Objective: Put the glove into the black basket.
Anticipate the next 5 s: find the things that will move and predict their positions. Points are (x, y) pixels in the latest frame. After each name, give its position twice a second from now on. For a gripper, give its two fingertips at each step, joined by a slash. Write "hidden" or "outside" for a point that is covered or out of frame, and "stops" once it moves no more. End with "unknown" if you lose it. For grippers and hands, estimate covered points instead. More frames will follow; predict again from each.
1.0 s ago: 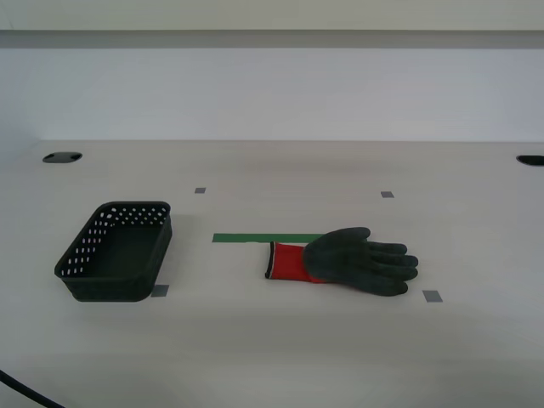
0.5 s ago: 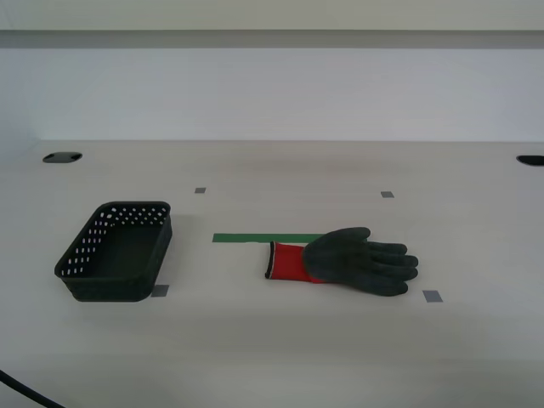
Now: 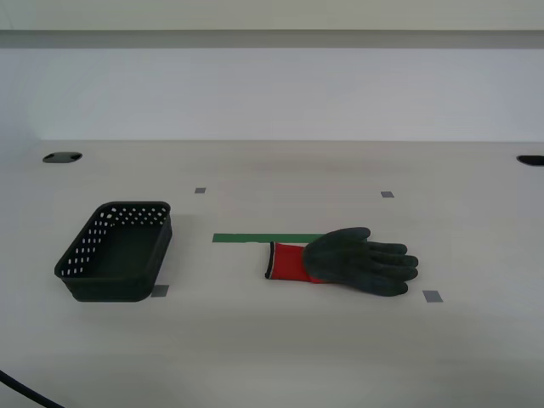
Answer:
dark glove with red cuff: (343, 262) (343, 262) (343, 262) (343, 262) (343, 262) (343, 262) (343, 262) (343, 262) (343, 265) (354, 212) (333, 132)
robot's left gripper: outside outside (193, 7)/(193, 7) (317, 71)/(317, 71) (407, 118)/(407, 118) (369, 205)/(369, 205) (340, 244)/(340, 244) (319, 245)/(343, 260) (322, 269)/(328, 273) (343, 223)/(343, 223) (327, 102)/(327, 103)

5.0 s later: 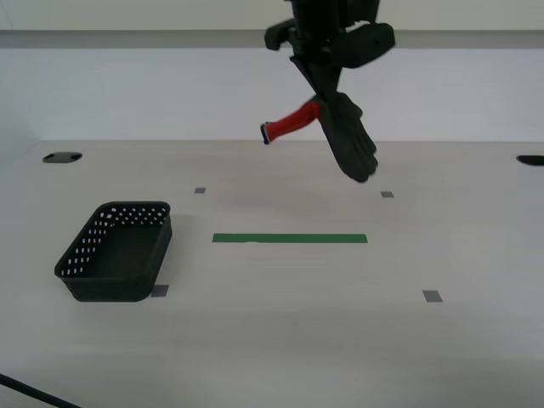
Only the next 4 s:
dark glove with red cuff: (333, 132) (197, 86) (103, 173) (114, 233) (107, 239) stops
black perforated basket: (118, 252) (118, 252) (120, 251) (128, 246) stops
robot's left gripper: (327, 102)/(327, 103) (182, 44)/(182, 44) (94, 163)/(95, 163) (117, 217)/(117, 217) (91, 223)/(122, 226) (100, 90)/(102, 90) stops

